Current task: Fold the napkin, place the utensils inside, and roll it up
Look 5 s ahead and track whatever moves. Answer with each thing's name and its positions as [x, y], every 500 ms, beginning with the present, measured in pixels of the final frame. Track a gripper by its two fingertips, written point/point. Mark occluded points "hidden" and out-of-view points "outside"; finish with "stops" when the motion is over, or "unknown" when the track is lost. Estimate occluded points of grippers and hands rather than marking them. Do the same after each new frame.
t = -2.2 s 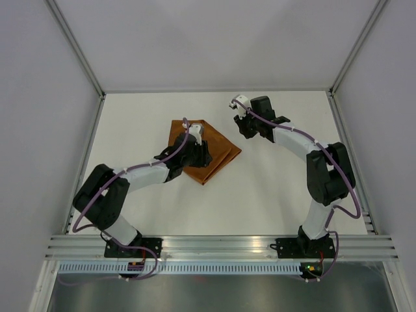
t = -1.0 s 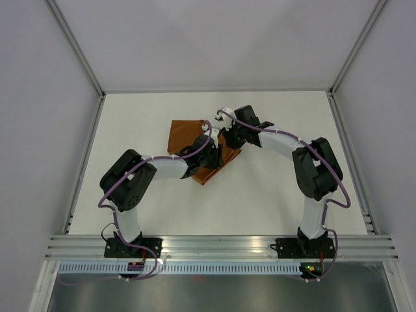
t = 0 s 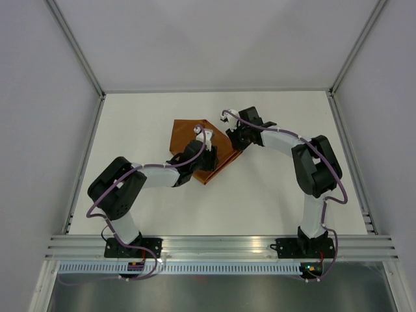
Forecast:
brown cloth napkin: [203, 148] [203, 148] [203, 148] [203, 148] [203, 148] [203, 148] [203, 148] [203, 149] [206, 155] [207, 163] [207, 166]
robot's left gripper: [209, 158]/[218, 160] [215, 154]/[225, 159] [218, 157]/[227, 164] [219, 159]/[228, 166] [219, 160]/[227, 167] [220, 159]/[226, 164] [222, 161]/[224, 162] [224, 162]/[225, 163] [227, 168]/[229, 170] [227, 180]/[229, 181] [226, 184]/[227, 185]
robot's right gripper: [234, 147]/[236, 145] [236, 127]/[238, 125] [255, 123]/[258, 123] [260, 128]/[262, 127] [261, 129]/[263, 128] [261, 129]/[263, 128] [261, 128]/[263, 128] [261, 133]/[263, 132] [262, 134]/[264, 133] [258, 141]/[259, 140] [252, 163]/[253, 159]

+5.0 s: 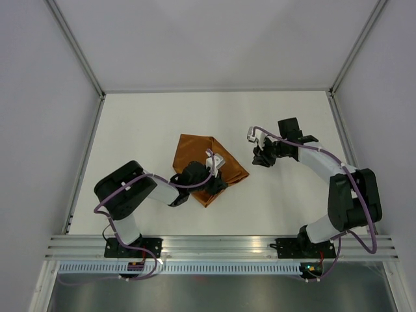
robot's left gripper: [226, 184]/[227, 185] [225, 185]/[226, 186] [226, 185]/[227, 186] [225, 185]/[226, 186] [225, 185]/[226, 186] [224, 186]/[225, 187] [222, 186]/[223, 188] [215, 184]/[222, 188] [189, 178]/[200, 181] [182, 174]/[191, 176] [189, 174]/[189, 174]
robot's right gripper: [252, 163]/[253, 159] [243, 190]/[242, 177] [233, 195]/[232, 181] [231, 188]/[229, 179] [228, 186]/[227, 181] [227, 185]/[227, 185] [226, 185]/[226, 185] [226, 185]/[226, 185] [225, 185]/[225, 185] [222, 183]/[222, 183] [229, 180]/[229, 180]

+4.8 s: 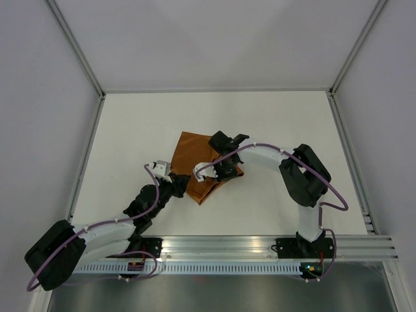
brown cloth napkin: [204, 164] [212, 166] [219, 168] [220, 169] [221, 169] [222, 169] [224, 169] [227, 168] stops
robot's left gripper: [187, 174]/[189, 175] [195, 179]/[195, 179] [214, 181]/[224, 189] [229, 185]/[237, 195] [231, 188]/[236, 193] [235, 190]/[235, 190] stops
robot's right gripper: [225, 180]/[225, 180] [238, 185]/[238, 185] [238, 186]/[238, 186] [238, 188]/[238, 188] [239, 188]/[239, 188] [240, 189]/[240, 189] [240, 187]/[239, 186] [237, 166]/[238, 161] [246, 182]/[246, 175] [242, 194]/[240, 184] [238, 195]/[236, 188]

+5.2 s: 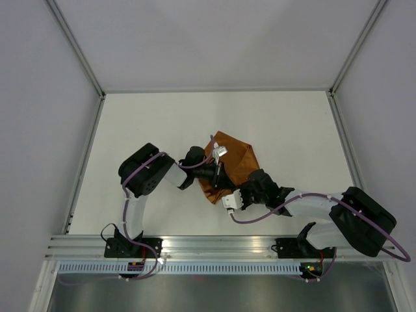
robot's left gripper: [234, 189]/[234, 189] [233, 187]/[233, 187] [229, 188]/[230, 189] [230, 189]/[230, 189] [226, 193]/[226, 193] [227, 193]/[227, 193] [227, 193]/[227, 193] [226, 190]/[226, 190] [221, 186]/[224, 184] [199, 173]/[203, 172] [200, 166]/[206, 169]
robot's right gripper: [236, 192]/[235, 187] [235, 189]/[235, 189] [234, 191]/[234, 191] [238, 195]/[235, 186] [239, 193]/[237, 184] [235, 203]/[232, 194] [230, 198]/[227, 189] [228, 193]/[227, 191] [228, 191]/[227, 189] [229, 188]/[228, 187] [231, 185]/[230, 184]

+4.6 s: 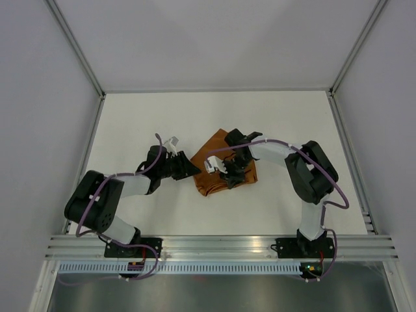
robot's left gripper: [196, 172]/[200, 171] [206, 166]/[212, 170] [226, 178]/[231, 185] [227, 181]/[232, 188] [232, 185]/[232, 185] [233, 185]/[233, 185] [232, 184]/[232, 184] [235, 184]/[235, 184] [234, 190]/[234, 190] [233, 193]/[233, 193] [232, 194]/[232, 194]
robot's right gripper: [229, 187]/[228, 186] [231, 185]/[231, 184] [231, 185]/[231, 184] [231, 185]/[231, 184] [232, 184]/[232, 183] [235, 182]/[234, 179] [245, 161]/[246, 155] [246, 183]/[247, 174] [245, 191]/[244, 181] [239, 197]/[237, 188] [234, 193]/[233, 190]

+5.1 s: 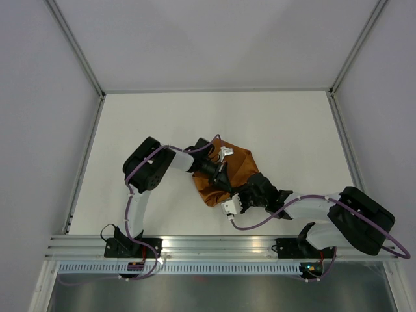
brown cloth napkin: [226, 171] [225, 170] [225, 170] [228, 169] [234, 168] [236, 169] [236, 169] [238, 169] stops
robot's left gripper: [232, 193]/[232, 193] [229, 193]/[231, 193] [223, 187]/[227, 188] [203, 169]/[210, 170] [210, 173]/[217, 177] [231, 182]/[237, 190] [234, 187]/[238, 195] [236, 188]/[238, 191] [239, 187]/[240, 190] stops
robot's right gripper: [234, 192]/[233, 189] [233, 194]/[232, 191] [232, 192]/[231, 190] [233, 189]/[232, 187] [234, 187]/[233, 185] [237, 189]/[236, 188] [237, 189]/[236, 188] [238, 190]/[238, 188] [242, 178]/[241, 172] [257, 159]/[260, 152] [264, 170]/[267, 161]

